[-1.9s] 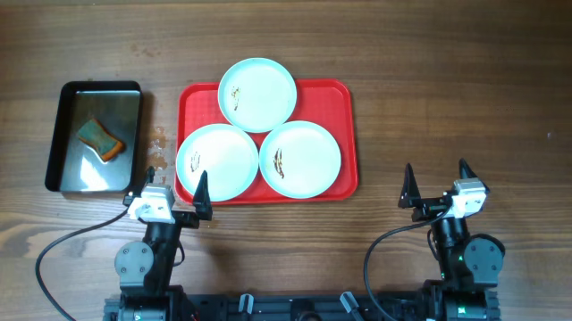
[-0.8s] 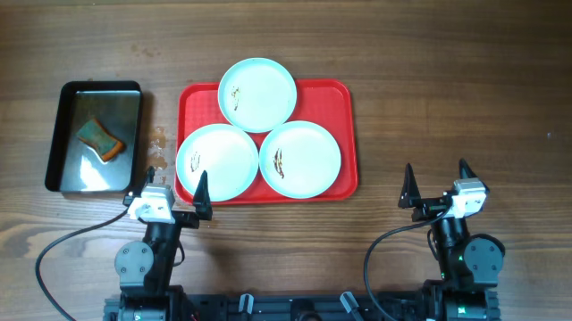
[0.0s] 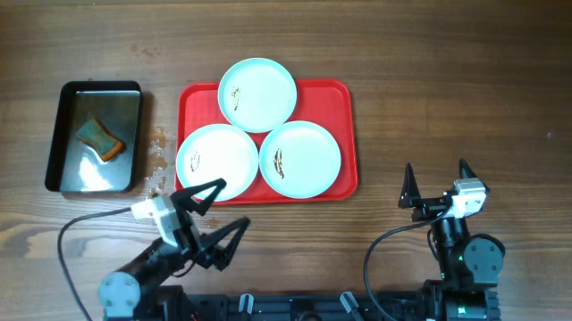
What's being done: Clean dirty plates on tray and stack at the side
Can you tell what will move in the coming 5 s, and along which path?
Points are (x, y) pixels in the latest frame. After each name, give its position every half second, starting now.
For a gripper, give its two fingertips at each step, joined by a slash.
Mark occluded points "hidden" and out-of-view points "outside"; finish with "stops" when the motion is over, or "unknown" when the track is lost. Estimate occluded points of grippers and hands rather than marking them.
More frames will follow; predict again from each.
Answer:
robot's left gripper: (223, 184)/(246, 222) (153, 185)/(196, 176) (165, 197)/(203, 178) (159, 187)/(195, 158) (82, 154)/(116, 118) (89, 150)/(114, 118) (112, 147)/(112, 147) (96, 135)/(98, 133) (82, 147)/(108, 121) (93, 150)/(99, 145) (105, 155)/(110, 151)

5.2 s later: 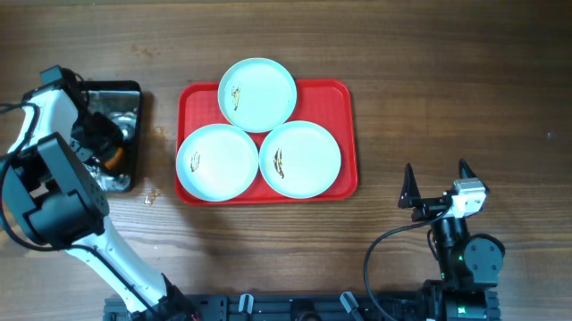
green and orange sponge: (104, 148) (101, 140) (95, 120) (101, 130) (106, 139) (106, 137) (103, 131) (100, 125) (93, 91) (114, 96) (102, 94)
robot's left gripper: (98, 163)/(117, 144) (102, 145)/(105, 142) (89, 114)/(89, 114) (94, 146)/(114, 125) (100, 147)/(116, 131) (102, 154)/(120, 134) (100, 148)/(117, 130) (103, 134)/(103, 134) (93, 96)/(93, 96) (118, 97)/(118, 97) (100, 94)/(100, 94)

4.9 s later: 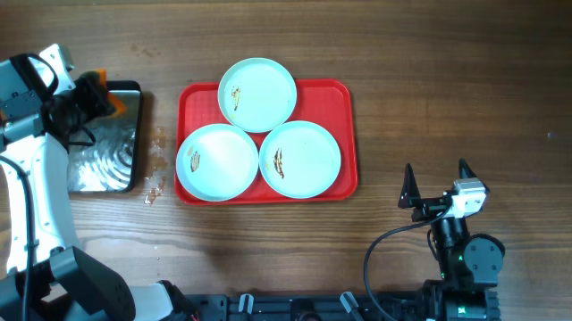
green and orange sponge: (104, 93) (97, 100) (94, 115) (91, 130) (91, 125) (103, 146) (140, 157) (184, 166) (214, 169) (212, 162) (212, 162)
robot's left gripper: (102, 90)/(102, 90) (91, 96)/(91, 96) (86, 113)/(86, 113) (77, 111)/(77, 111) (88, 117)/(88, 117) (100, 138)/(100, 138) (125, 113)/(125, 113) (212, 140)/(213, 140) (216, 162)/(216, 162) (190, 156)/(207, 148) (177, 155)/(197, 144)
robot's right gripper: (409, 164)/(459, 159) (409, 164)/(459, 159) (409, 164)/(459, 159) (409, 164)/(459, 159) (409, 164)/(459, 159) (409, 164)/(459, 159) (409, 164)/(459, 159) (409, 164)/(459, 159) (399, 178)/(410, 162) (337, 127)/(371, 125) (251, 128)/(268, 125)

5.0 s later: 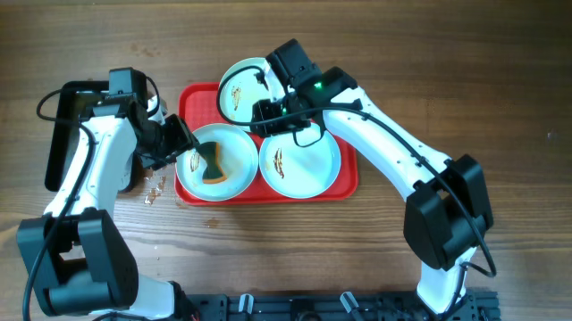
green and orange sponge: (212, 162) (212, 162) (212, 162) (215, 162) (217, 163) (218, 163) (218, 164) (207, 164) (203, 164) (215, 167) (195, 160)
robot's left gripper: (177, 155)/(197, 144) (175, 162)/(198, 149) (175, 162)/(198, 149) (191, 161)/(213, 151) (210, 161)/(231, 155) (210, 160)/(222, 157) (216, 157)/(216, 157) (231, 154)/(231, 154) (184, 152)/(184, 152) (224, 153)/(224, 153) (181, 151)/(181, 151)
robot's right gripper: (251, 128)/(268, 125) (246, 132)/(255, 130) (244, 147)/(253, 144) (257, 148)/(258, 148) stops

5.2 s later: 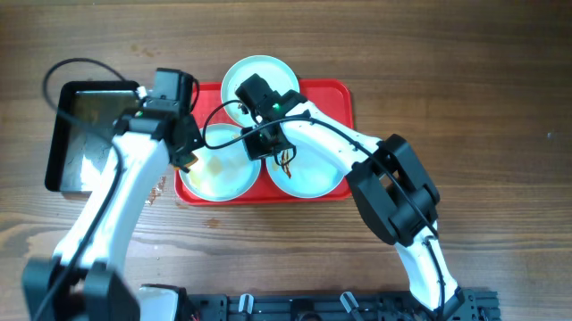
green and orange sponge: (183, 156) (186, 170) (186, 170) (186, 170) (186, 170) (186, 170) (191, 168) (198, 165) stops
pale green plate: (220, 162) (257, 109) (248, 100) (238, 107) (289, 100) (385, 89) (412, 118) stops
pale green plate: (260, 93) (260, 93) (260, 93) (260, 93) (260, 93) (260, 93) (260, 93) (260, 93) (260, 93) (255, 92) (237, 91)
robot's left gripper: (175, 142)/(175, 142) (180, 156)/(180, 156) (181, 156)/(181, 156) (181, 157)/(181, 156) (181, 156)/(181, 156) (181, 156)/(181, 156) (183, 154)/(183, 154) (196, 151)/(197, 151) stops
robot's right gripper: (257, 152)/(257, 152) (293, 96)/(293, 96) (275, 86)/(276, 86) (268, 97)/(268, 97) (283, 111)/(283, 111) (447, 100)/(448, 100) (383, 114)/(415, 133) (300, 111)/(337, 113) (298, 80)/(318, 84) (286, 89)/(298, 93) (258, 113)/(263, 114)

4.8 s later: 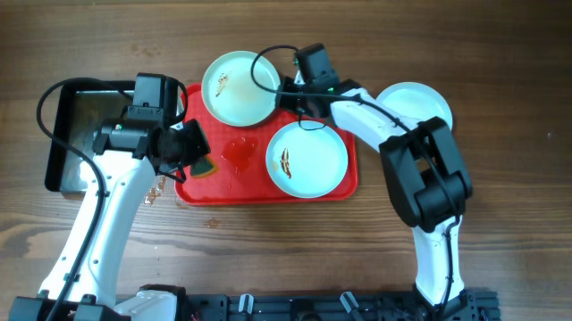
green and orange sponge: (199, 163) (199, 163) (199, 164) (200, 165) (202, 166) (213, 172) (193, 162) (204, 171) (191, 161) (181, 153) (188, 158)
pale green plate: (241, 88) (229, 95) (211, 137) (215, 158) (220, 161) (221, 161) (217, 159) (217, 160) (216, 159) (228, 147) (248, 130)
robot's left gripper: (197, 149)/(197, 149) (197, 149)/(197, 149) (197, 150)/(197, 150) (193, 149)/(193, 149) (198, 156)/(198, 156) (216, 164)/(216, 164) (181, 158)/(181, 158) (219, 163)/(219, 163) (175, 149)/(175, 149) (185, 151)/(185, 151) (189, 153)/(189, 153)
robot's right gripper: (276, 98)/(278, 99) (257, 113)/(264, 116) (249, 139)/(249, 140) (255, 156)/(266, 155) (256, 156)/(259, 156) (259, 155)/(260, 155) (257, 156)/(257, 156) (258, 154)/(258, 154) (257, 153)/(257, 153) (267, 100)/(267, 100) (283, 94)/(312, 83)

